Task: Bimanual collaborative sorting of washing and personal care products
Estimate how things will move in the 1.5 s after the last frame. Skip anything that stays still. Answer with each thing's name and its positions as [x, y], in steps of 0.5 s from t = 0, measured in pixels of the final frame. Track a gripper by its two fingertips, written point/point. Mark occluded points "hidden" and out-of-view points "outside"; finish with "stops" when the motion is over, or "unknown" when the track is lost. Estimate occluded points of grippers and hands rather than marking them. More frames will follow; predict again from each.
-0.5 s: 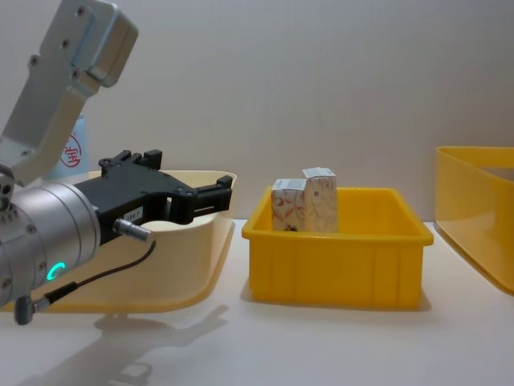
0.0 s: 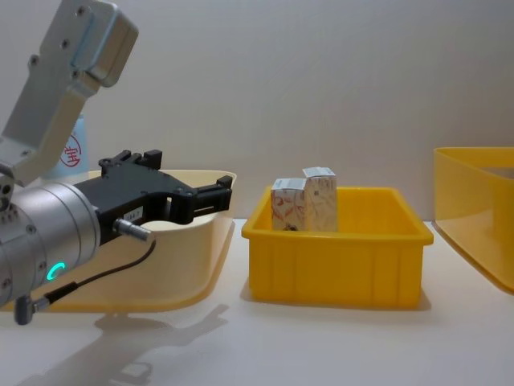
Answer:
right gripper: outside [512, 97]/[512, 84] [496, 113]/[512, 99] [467, 150]/[512, 133]

